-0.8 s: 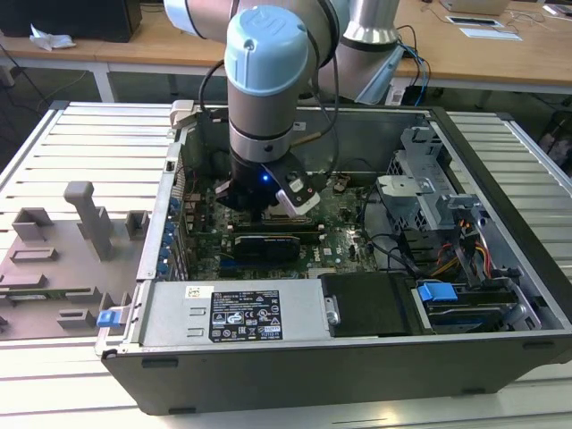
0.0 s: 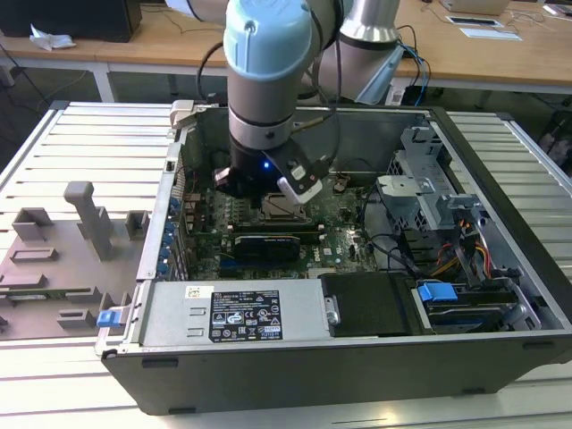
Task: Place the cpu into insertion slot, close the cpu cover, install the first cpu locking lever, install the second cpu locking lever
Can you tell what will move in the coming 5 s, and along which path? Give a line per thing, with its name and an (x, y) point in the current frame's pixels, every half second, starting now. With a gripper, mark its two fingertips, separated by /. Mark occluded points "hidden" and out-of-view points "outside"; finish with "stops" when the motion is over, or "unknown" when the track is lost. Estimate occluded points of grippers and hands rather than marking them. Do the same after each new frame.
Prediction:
metal CPU locking lever: (281, 208) (281, 208) (281, 208) (281, 208) (281, 208) (280, 209) (279, 214) (278, 217) stops
gripper: (256, 203)/(256, 203) (256, 188)/(256, 188) (256, 191)/(256, 191) (268, 192)/(267, 192) (278, 195)/(277, 195) (279, 201)/(278, 201) (274, 207)/(274, 207) (264, 216)/(263, 217) (255, 221)/(255, 221) stops

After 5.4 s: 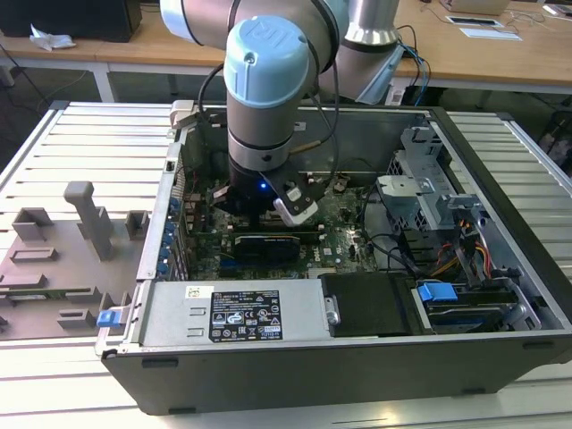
gripper: (254, 222)/(254, 222) (254, 221)/(254, 221) (254, 223)/(254, 223) (256, 216)/(256, 216) (273, 214)/(273, 214) (280, 213)/(280, 213) (284, 212)/(284, 212) (286, 209)/(286, 209) (287, 200)/(286, 200) (288, 190)/(287, 190) (288, 190)/(287, 190)

